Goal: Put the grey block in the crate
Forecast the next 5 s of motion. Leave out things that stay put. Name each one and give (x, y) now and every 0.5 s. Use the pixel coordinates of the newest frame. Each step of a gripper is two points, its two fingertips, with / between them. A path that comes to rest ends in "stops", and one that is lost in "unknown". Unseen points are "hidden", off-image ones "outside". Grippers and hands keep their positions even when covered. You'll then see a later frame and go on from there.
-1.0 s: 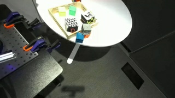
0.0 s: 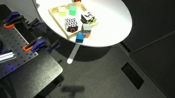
black robot gripper: outside outside outside outside outside (80, 3)/(77, 0) (80, 4)/(77, 0) (82, 11)/(79, 5) (86, 23)/(82, 16) (88, 30)/(84, 24) (89, 31)/(85, 25)

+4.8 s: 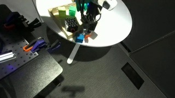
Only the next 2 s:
grey block: (86, 29) (86, 26) (86, 22) (85, 18) (83, 13)
black robot gripper: (89, 32)/(85, 26) (88, 29)/(85, 23) (88, 26)/(85, 20) (86, 22)/(84, 16) (83, 17)/(81, 11)

